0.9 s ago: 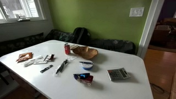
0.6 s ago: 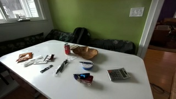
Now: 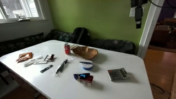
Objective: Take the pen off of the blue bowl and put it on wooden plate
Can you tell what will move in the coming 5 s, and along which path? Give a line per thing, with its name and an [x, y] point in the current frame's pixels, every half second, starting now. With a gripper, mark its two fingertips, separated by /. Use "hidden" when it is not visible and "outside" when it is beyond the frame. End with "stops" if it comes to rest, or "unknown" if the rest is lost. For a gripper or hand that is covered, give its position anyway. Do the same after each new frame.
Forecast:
dark pen: [86, 63] [86, 63] [86, 63] [86, 63] [86, 63] [86, 63] [86, 63] [85, 61] [86, 56] [92, 51] [90, 52]
gripper: [139, 26]/[138, 28] [114, 28]/[113, 34] [110, 32]/[107, 37] [99, 49]/[95, 54] [94, 56]/[91, 61] [90, 58]/[87, 62] [87, 62]/[85, 65] [85, 62]/[84, 63] [85, 54]/[85, 55] [93, 50]/[92, 50] [93, 47]/[92, 47]

